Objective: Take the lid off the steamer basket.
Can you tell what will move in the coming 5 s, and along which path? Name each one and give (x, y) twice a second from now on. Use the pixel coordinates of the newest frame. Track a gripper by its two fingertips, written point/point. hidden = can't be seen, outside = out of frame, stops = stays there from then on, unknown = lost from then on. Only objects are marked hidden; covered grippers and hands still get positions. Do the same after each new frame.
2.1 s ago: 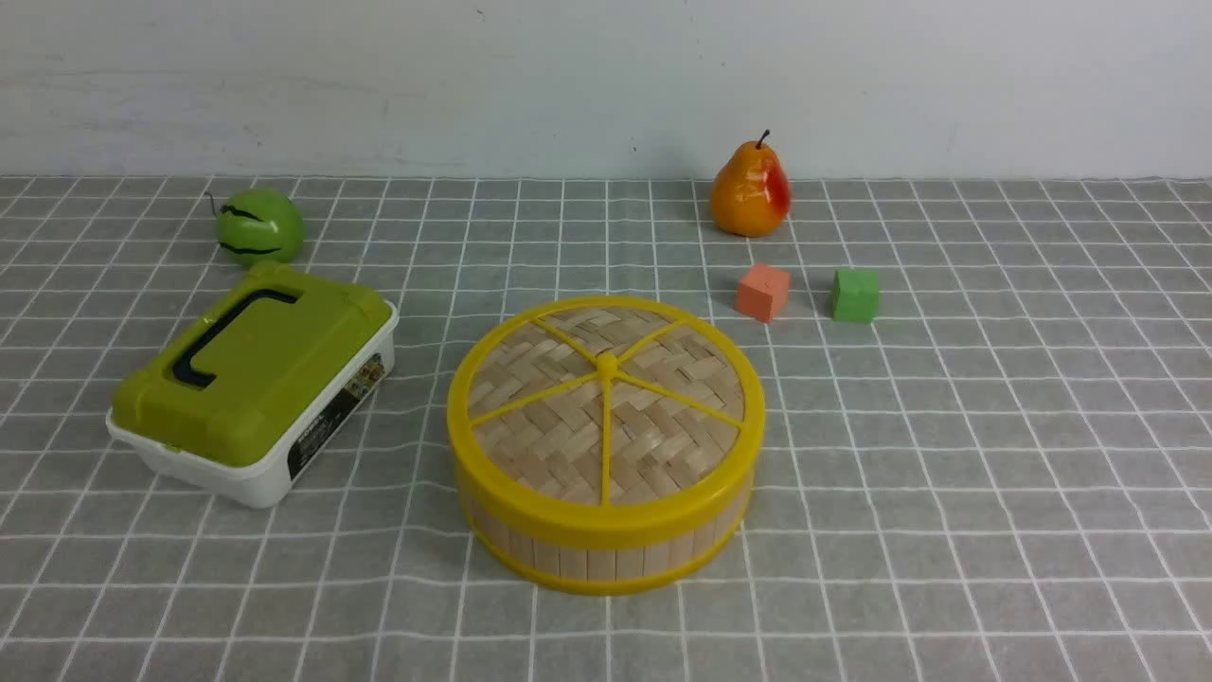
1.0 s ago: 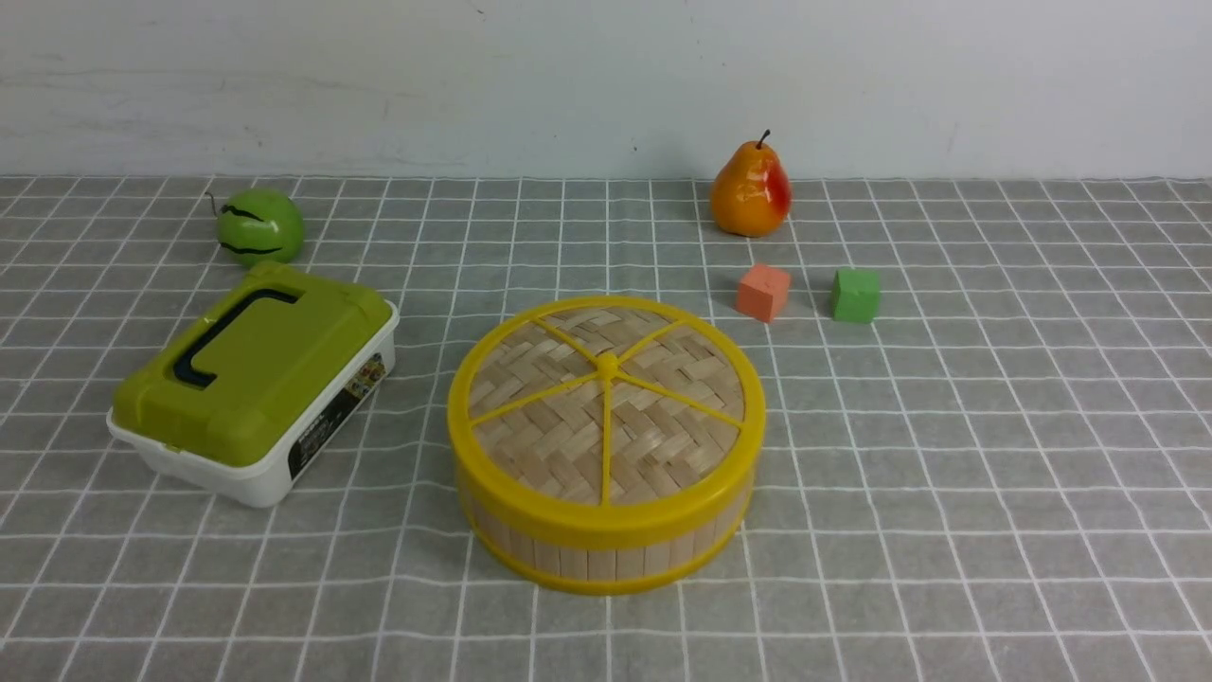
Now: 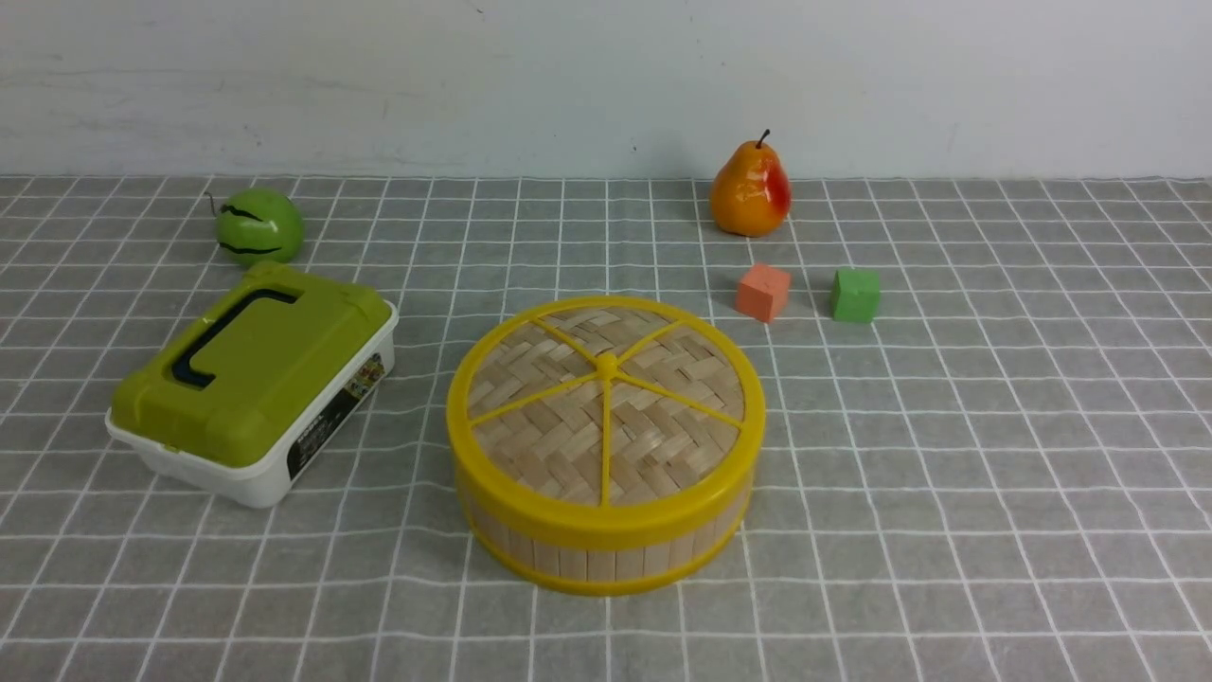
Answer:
yellow-rimmed woven steamer lid: (606, 415) (606, 415) (606, 415) (606, 415) (606, 415) (606, 415) (606, 415) (606, 415) (674, 263) (957, 311) (1002, 450)
robot's right gripper: outside outside outside outside (1007, 275)/(1011, 274) (676, 341)/(705, 326) (535, 355)/(604, 331) (571, 368)/(589, 362) (630, 210)/(646, 204) (1014, 211)/(1033, 206) (934, 396)/(949, 395)

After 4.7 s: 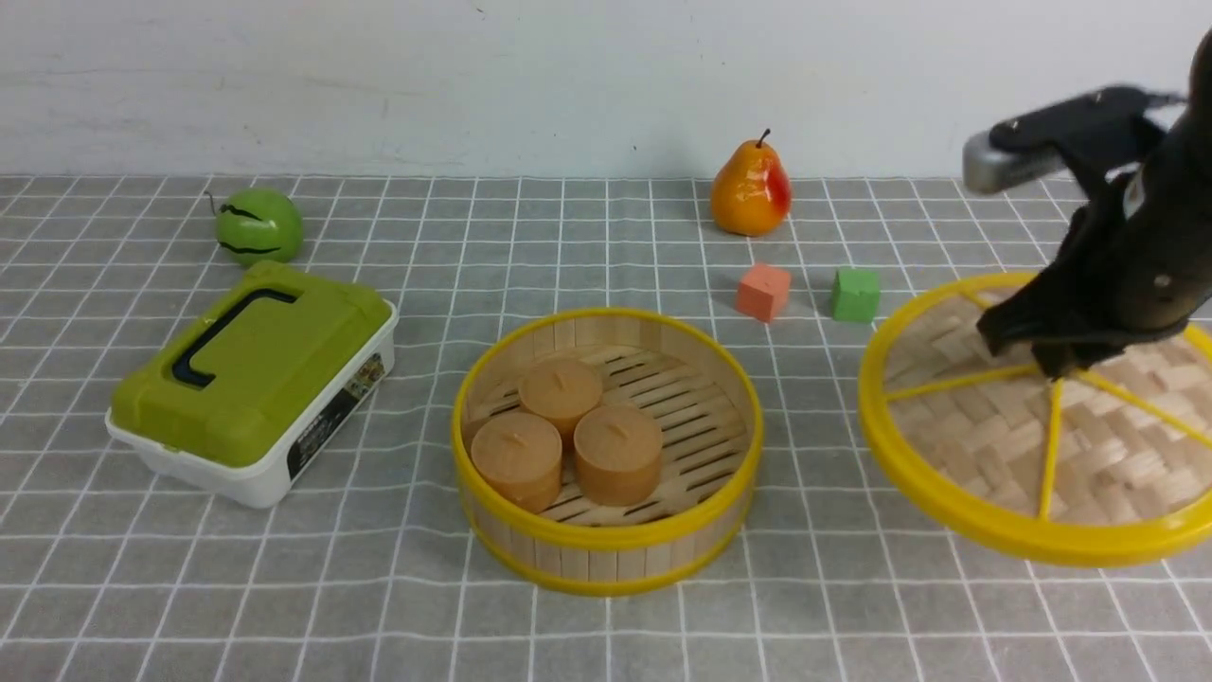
yellow-rimmed woven steamer lid: (1053, 417) (968, 472) (939, 491) stops
robot's right gripper: (1014, 342)/(1031, 339) (912, 424)/(933, 423) (990, 249)/(1079, 245) outside outside outside outside outside stops

